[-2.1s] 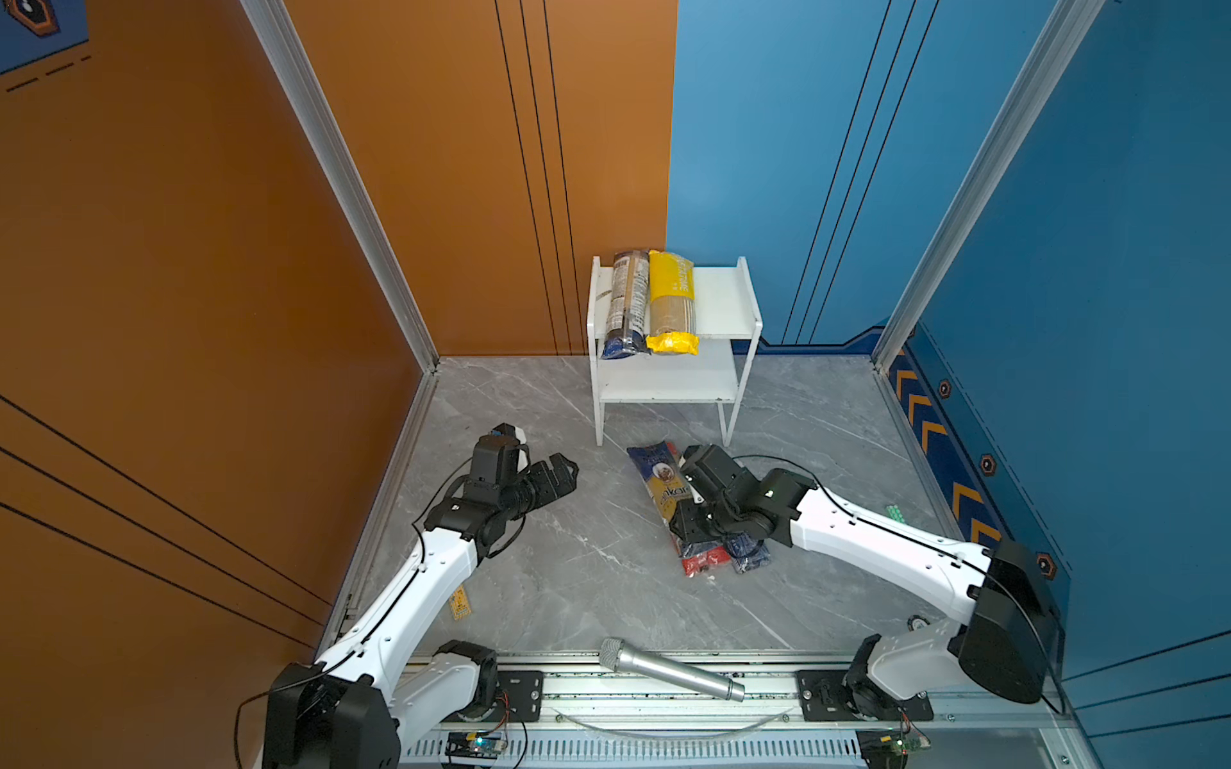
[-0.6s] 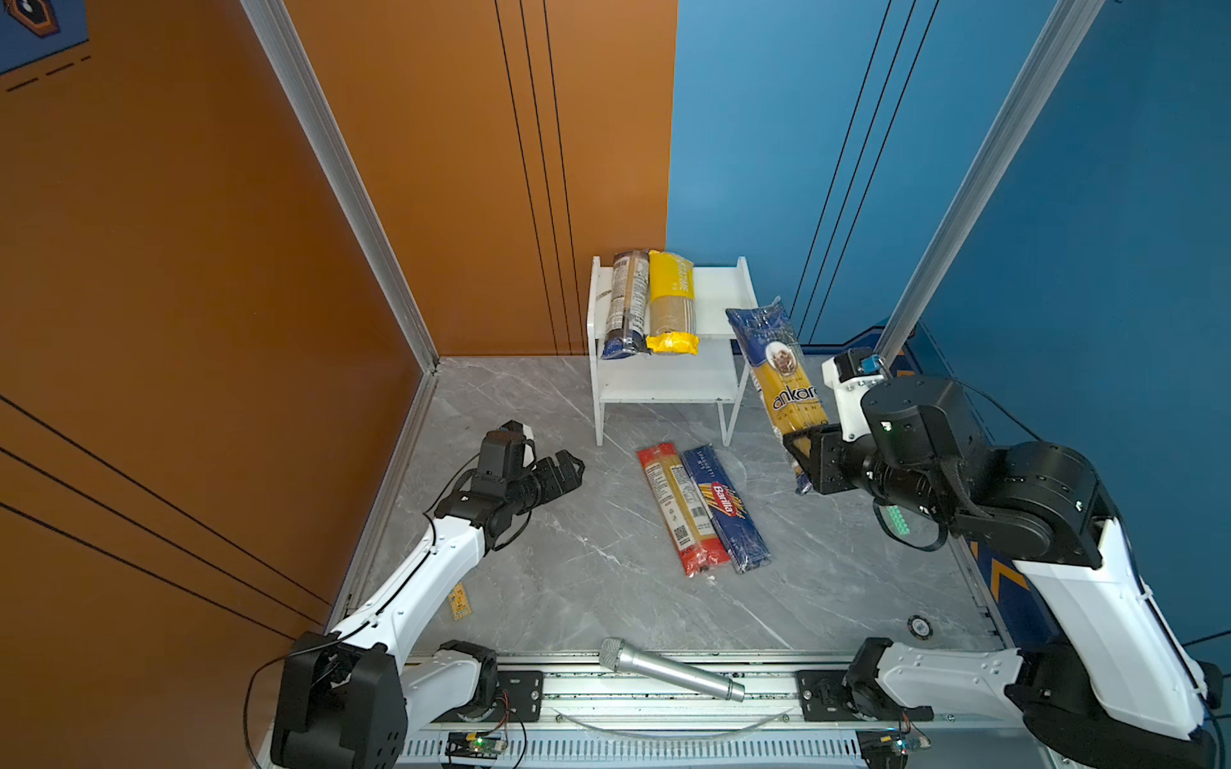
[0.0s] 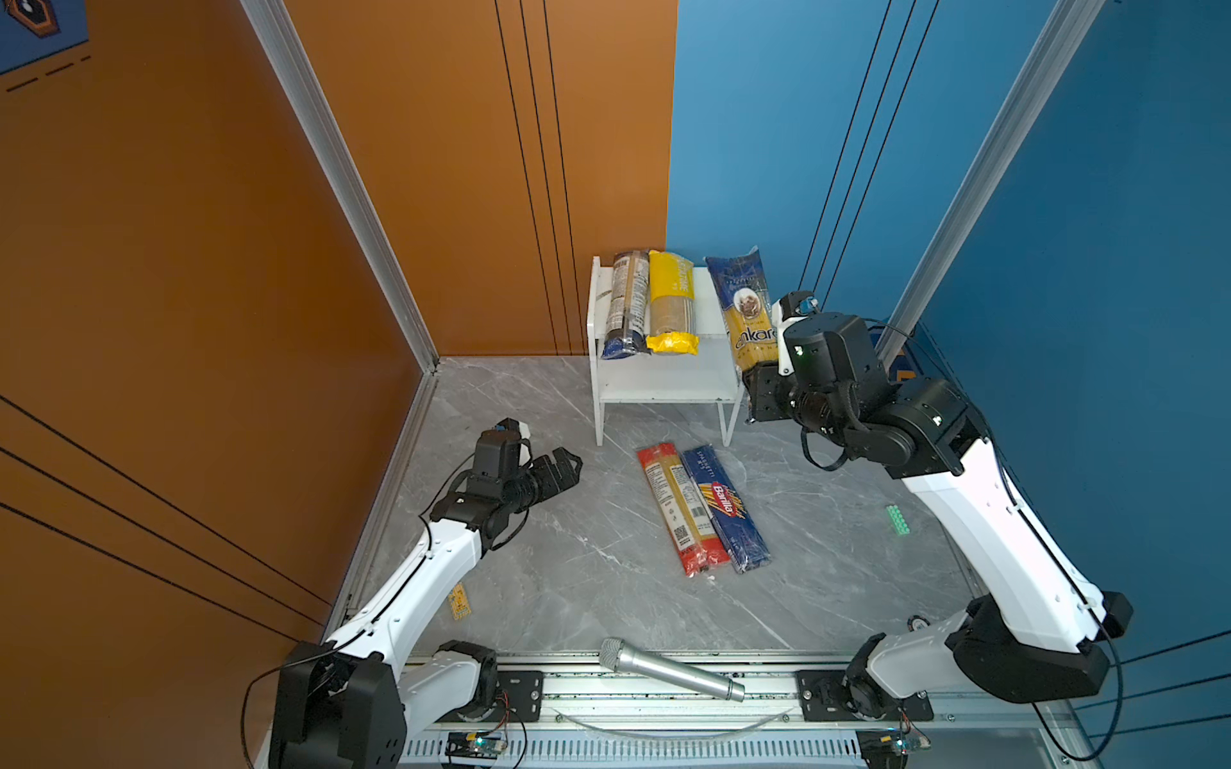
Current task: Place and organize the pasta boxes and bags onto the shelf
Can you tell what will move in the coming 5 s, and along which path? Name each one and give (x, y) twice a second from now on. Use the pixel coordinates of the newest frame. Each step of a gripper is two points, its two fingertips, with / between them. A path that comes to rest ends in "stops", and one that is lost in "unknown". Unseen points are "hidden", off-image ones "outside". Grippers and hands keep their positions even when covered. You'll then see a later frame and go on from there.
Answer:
blue and yellow pasta bag: (750, 333) (735, 294) (723, 296) (716, 293) (713, 290) (719, 287) (722, 285) (719, 283) (719, 283) (719, 284) (716, 300)
robot's right gripper: (749, 374)/(770, 372) (730, 334)/(750, 334) (724, 320)/(743, 320) (709, 325)/(728, 325) (706, 323)/(724, 323) (713, 320)/(731, 320) (714, 315)/(732, 317) (712, 314)/(729, 315) (712, 314)/(729, 315) (712, 314)/(729, 315) (714, 303)/(736, 306)

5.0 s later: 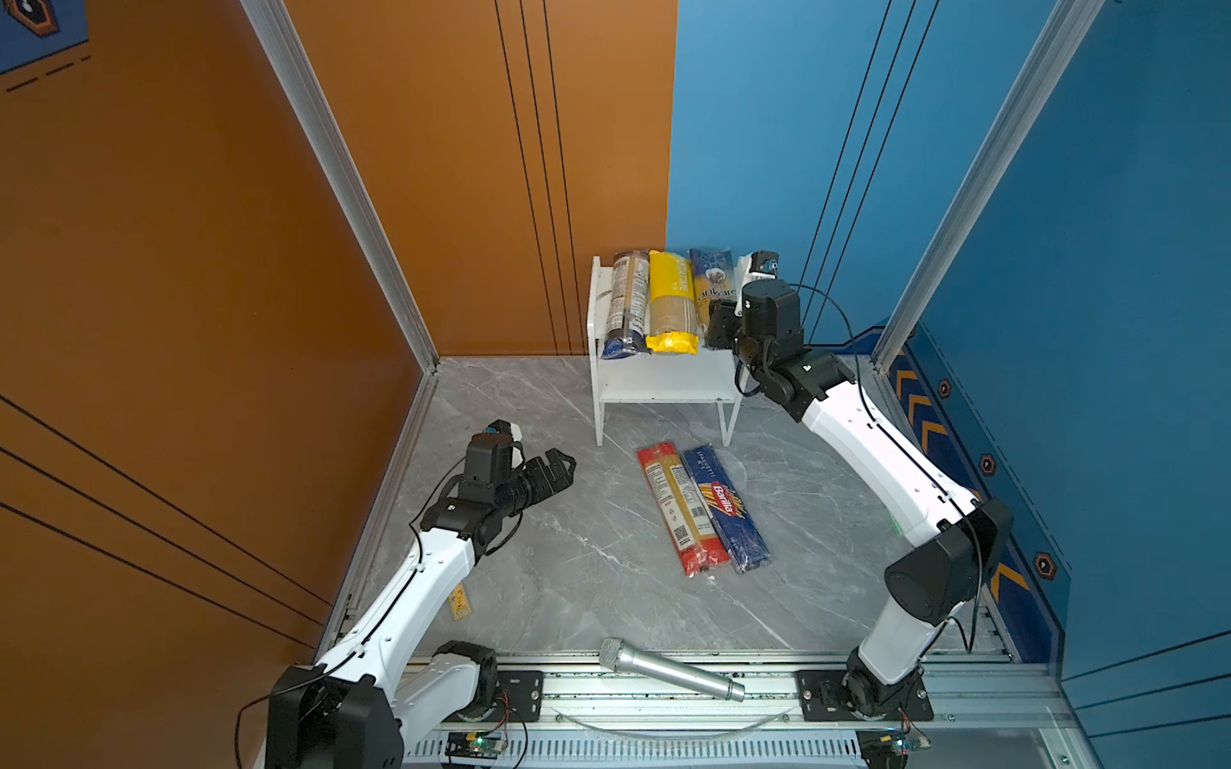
robot's left gripper: (535, 482)/(573, 462) (535, 483)/(572, 462) (535, 483)/(572, 462) (535, 483)/(572, 462) (534, 481)/(572, 461) (534, 481)/(571, 460) (534, 482)/(572, 462) (539, 486)/(577, 466) (549, 492)/(588, 474) (556, 506)/(596, 490) (558, 508)/(598, 492)
robot's right gripper: (714, 304)/(736, 306) (714, 303)/(736, 305) (714, 302)/(736, 304) (715, 289)/(741, 293) (718, 287)/(746, 290) (723, 287)/(754, 288) (720, 322)/(758, 318) (698, 429)/(733, 415) (695, 516)/(729, 498) (724, 526)/(761, 514) (722, 532)/(757, 519)

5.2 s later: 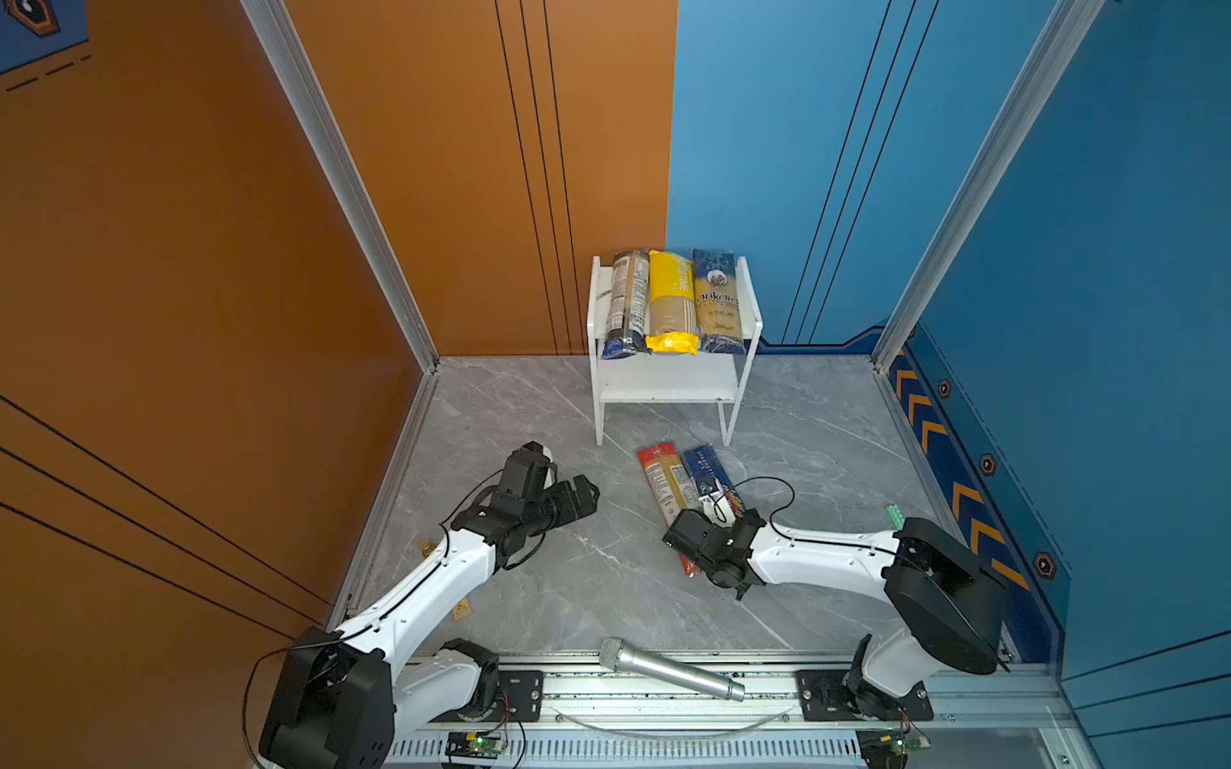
red spaghetti pack: (681, 508) (664, 500) (642, 490) stops
robot's left gripper: (558, 509)/(598, 492) (554, 507)/(593, 489) (553, 513)/(592, 495) (587, 515)/(628, 514) (601, 506)/(642, 516) (603, 513)/(644, 528) (612, 518)/(652, 535) (613, 519)/(653, 538) (609, 517)/(650, 537) (614, 518)/(646, 533) (621, 520)/(636, 526)
robot's right gripper: (718, 529)/(751, 517) (687, 522)/(718, 510) (649, 521)/(681, 509) (689, 503)/(725, 494) (735, 496)/(774, 493) (749, 499)/(788, 498) (750, 502)/(788, 502) stops

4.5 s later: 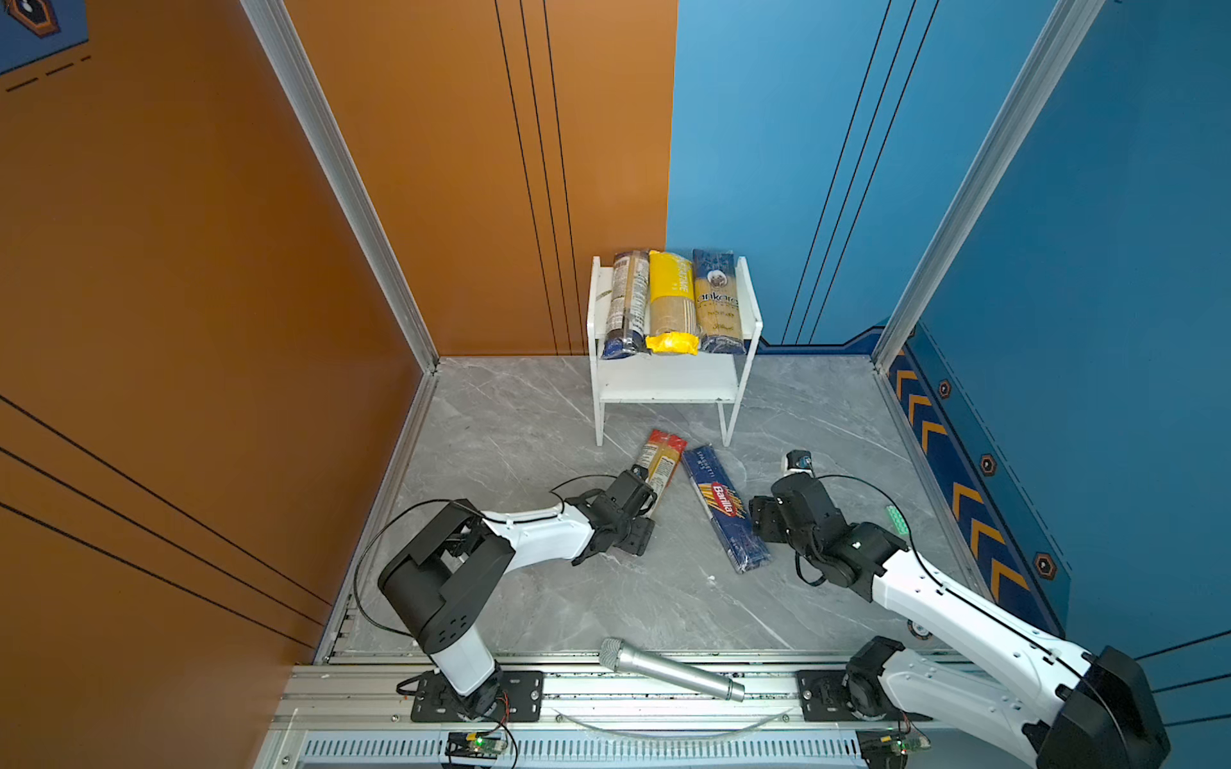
red spaghetti pack: (644, 488) (642, 488) (640, 490) (633, 495) (625, 501) (622, 503) (622, 498) (629, 494) (635, 488) (635, 471) (632, 446)
robot's left gripper: (614, 518)/(646, 533) (621, 520)/(636, 526) (622, 520)/(636, 525) (617, 527)/(630, 531) (612, 536)/(623, 539) (610, 535)/(621, 538) (609, 532)/(620, 535) (613, 529)/(625, 532) (625, 526)/(637, 529) (623, 507)/(635, 510) (618, 479)/(630, 480)

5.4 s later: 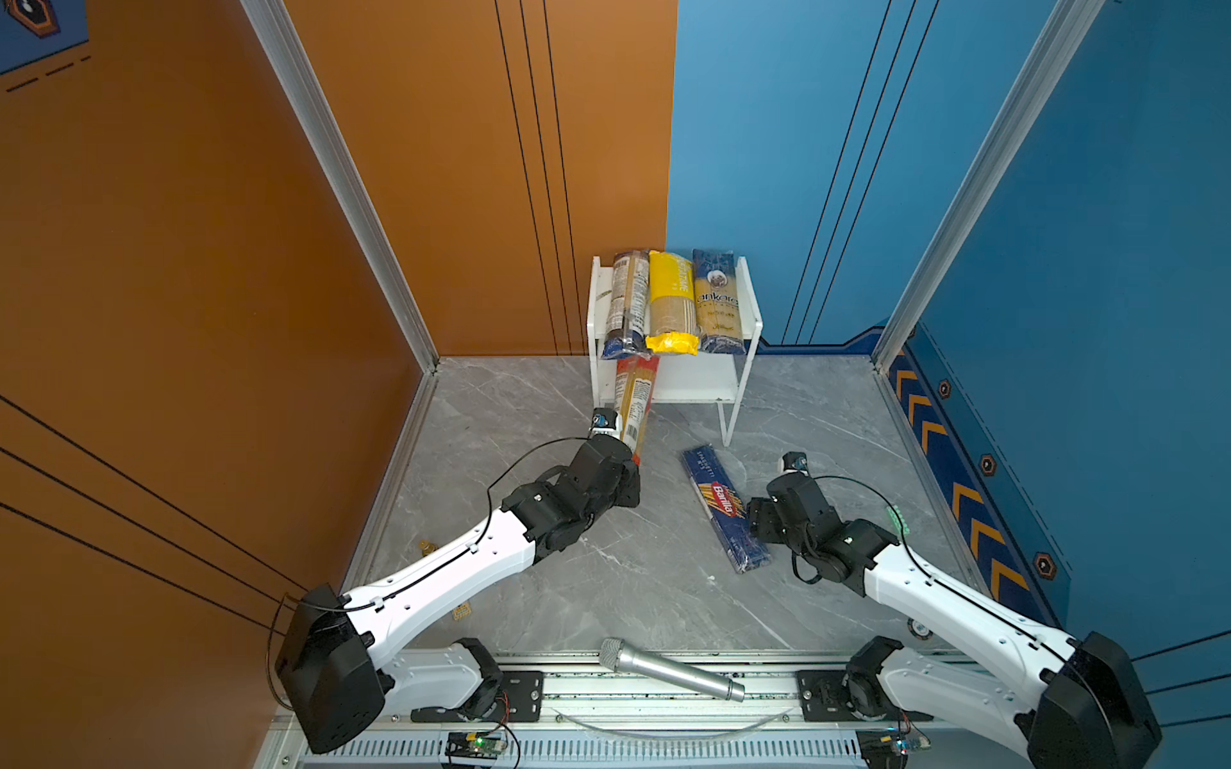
red spaghetti pack: (629, 427) (631, 413) (631, 404) (631, 397) (631, 389) (631, 382) (631, 378) (632, 372) stops
robot's left gripper: (620, 463)/(633, 464) (624, 453)/(636, 454) (624, 444)/(636, 444) (627, 438)/(639, 438) (626, 428)/(638, 428) (629, 423)/(640, 422) (628, 417)/(640, 416) (631, 411)/(643, 411) stops

